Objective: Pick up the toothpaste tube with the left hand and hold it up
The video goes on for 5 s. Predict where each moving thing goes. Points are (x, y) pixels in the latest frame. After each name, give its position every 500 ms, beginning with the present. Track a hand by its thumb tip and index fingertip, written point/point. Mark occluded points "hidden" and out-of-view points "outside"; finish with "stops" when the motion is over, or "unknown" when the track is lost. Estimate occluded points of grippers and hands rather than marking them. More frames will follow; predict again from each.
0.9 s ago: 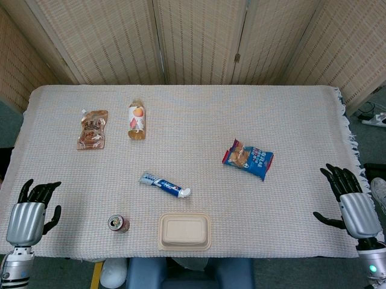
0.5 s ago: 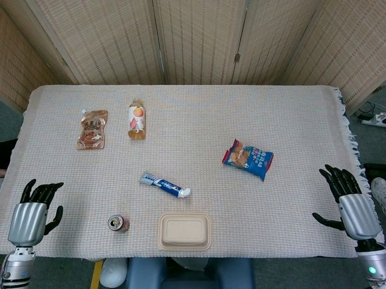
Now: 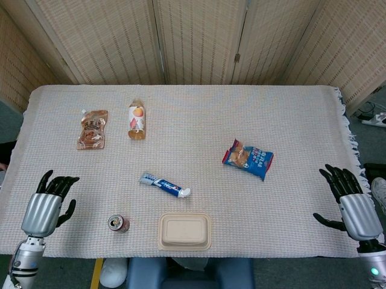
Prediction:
blue and white toothpaste tube: (165, 185) (165, 185) (165, 185) (165, 185) (165, 186) (165, 186) (175, 189) (181, 191) stops
left robot hand: (74, 200)/(79, 178) (121, 186)/(132, 169) (146, 187)/(158, 171) (156, 188)/(165, 177) (157, 188)/(163, 180) (158, 189)/(160, 182) (167, 192)/(169, 184) (172, 195)/(175, 186) stops
right robot hand: (314, 214)/(319, 170) (312, 214)/(317, 169) (311, 214)/(316, 169) (312, 214)/(318, 169) (312, 215)/(317, 169) (296, 215)/(295, 172) (251, 214)/(238, 181) (221, 214)/(203, 187) (217, 215)/(199, 188) (221, 214)/(204, 189) (223, 215)/(207, 187)

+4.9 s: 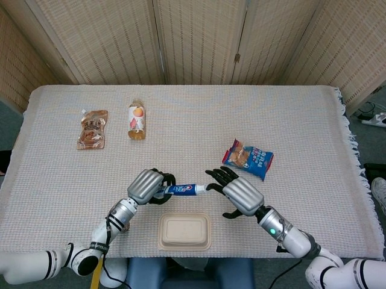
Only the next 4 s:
blue and white toothpaste tube: (180, 190) (179, 189) (185, 189) (187, 188) (186, 187) (185, 186) (185, 183) (180, 182) (165, 179)
left robot hand: (171, 194)/(173, 185) (170, 193)/(173, 184) (177, 194)/(179, 185) (179, 194)/(182, 184) (179, 193)/(182, 183) (179, 191)/(182, 181) (179, 189)/(180, 179) (172, 187)/(174, 178) (157, 184)/(158, 175)
right robot hand: (223, 215)/(207, 189) (220, 213)/(204, 174) (202, 213)/(192, 168) (193, 212)/(185, 165) (189, 210)/(181, 164) (187, 207)/(179, 160) (190, 204)/(182, 156) (203, 202)/(195, 150) (220, 198)/(216, 146)

